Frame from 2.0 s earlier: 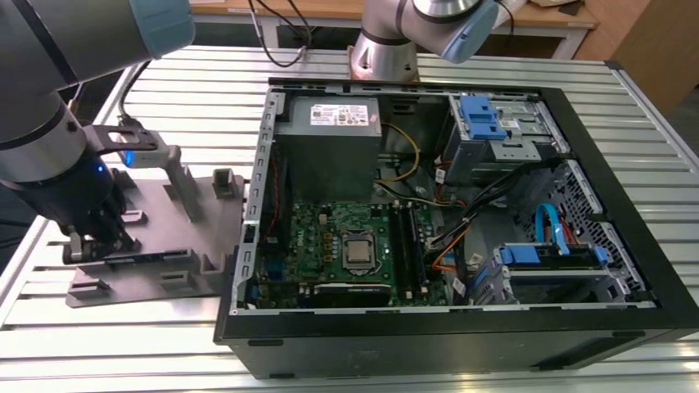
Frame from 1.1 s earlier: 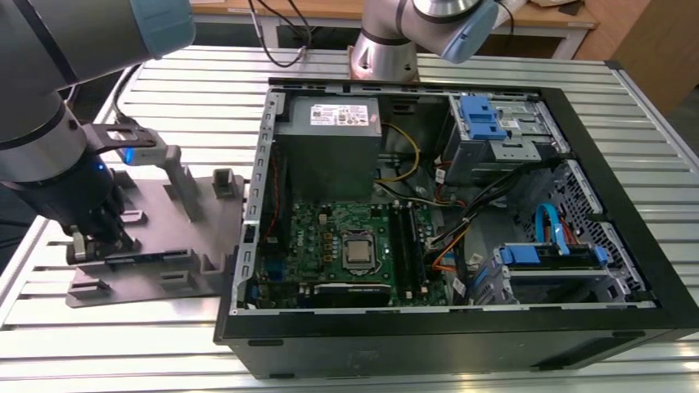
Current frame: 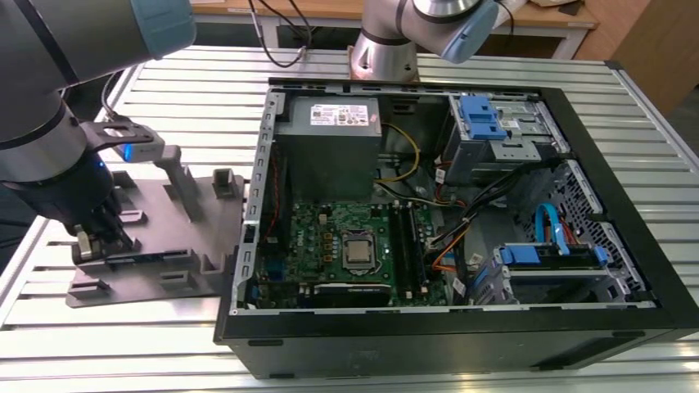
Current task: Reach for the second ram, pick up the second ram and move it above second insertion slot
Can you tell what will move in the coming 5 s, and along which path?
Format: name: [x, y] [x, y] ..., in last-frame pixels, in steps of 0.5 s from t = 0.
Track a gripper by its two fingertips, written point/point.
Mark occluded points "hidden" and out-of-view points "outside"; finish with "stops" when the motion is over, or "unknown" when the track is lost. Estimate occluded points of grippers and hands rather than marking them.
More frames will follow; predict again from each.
gripper: [123, 247]/[123, 247] [123, 248]/[123, 248] [122, 248]/[122, 248] [122, 248]/[122, 248] [122, 242]/[123, 254] [122, 241]/[123, 256] [126, 242]/[125, 258] [129, 244]/[127, 260] stops

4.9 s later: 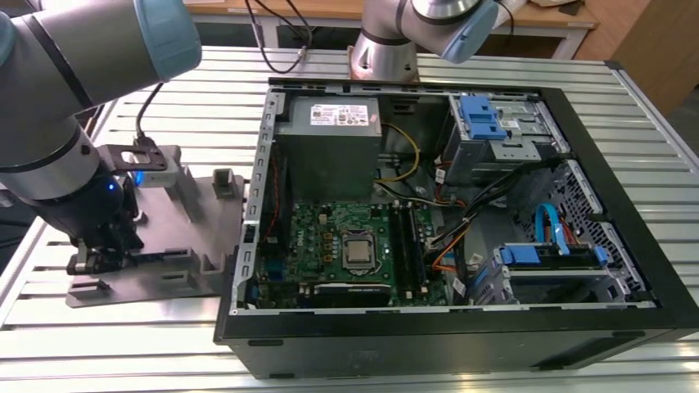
RAM stick: [137, 260] [137, 260] [137, 260] [137, 260] [137, 260] [136, 259] [133, 257] [131, 254] [128, 252] [125, 248] [123, 246]
gripper: [135, 247]/[129, 263] [133, 252]/[131, 258] [132, 255]/[132, 255] [132, 255]/[132, 255] [132, 255]/[132, 255] [132, 255]/[132, 255] [130, 252]/[130, 252] [127, 249]/[127, 249] [125, 246]/[125, 246] [122, 243]/[122, 243] [119, 241]/[119, 241]

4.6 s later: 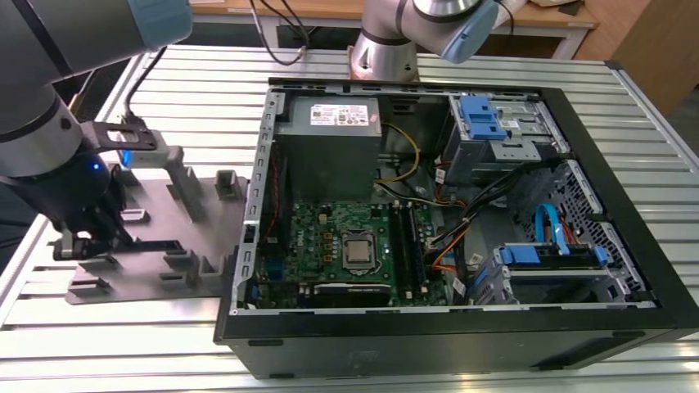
RAM stick: [124, 248] [123, 245] [122, 242] [120, 240] [118, 238] [116, 236] [114, 234] [113, 232] [111, 230] [110, 227] [108, 224]
gripper: [121, 243]/[121, 243] [119, 240]/[119, 240] [116, 237]/[116, 237] [114, 235]/[114, 235] [113, 233]/[113, 233] [111, 231]/[111, 231] [109, 230]/[109, 230] [107, 228]/[107, 228] [104, 224]/[104, 224] [102, 221]/[102, 221] [99, 219]/[99, 219]

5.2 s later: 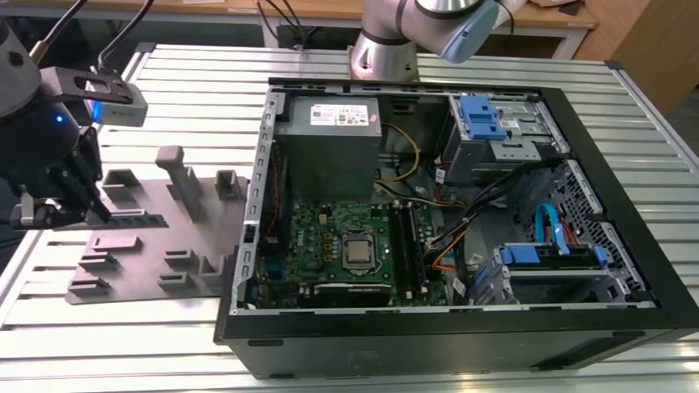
RAM stick: [107, 223] [104, 220] [100, 215] [95, 209] [87, 200] [78, 190] [68, 178] [63, 168] [59, 160] stops
gripper: [98, 217]/[98, 217] [95, 214]/[95, 214] [90, 209]/[90, 209] [84, 202]/[84, 202] [76, 193]/[76, 193] [66, 181]/[66, 181] [56, 169]/[56, 169] [50, 159]/[50, 159] [48, 152]/[48, 152] stops

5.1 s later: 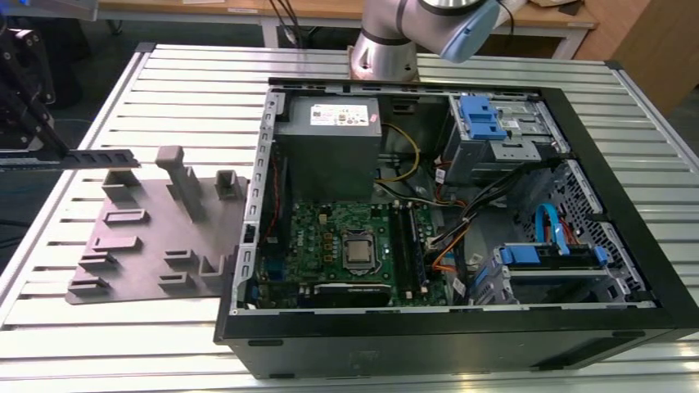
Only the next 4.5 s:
RAM stick: [63, 160] [78, 160] [94, 160] [110, 160] [126, 160] [140, 160] [153, 160] [164, 160] [177, 160] [192, 160]
gripper: [56, 152]/[56, 152] [74, 153]/[74, 153] [92, 153]/[92, 153] [108, 153]/[108, 153] [123, 153]/[123, 153] [136, 153]/[136, 153] [148, 153]/[148, 153] [162, 153]/[162, 153] [175, 154]/[175, 154] [189, 154]/[189, 154]

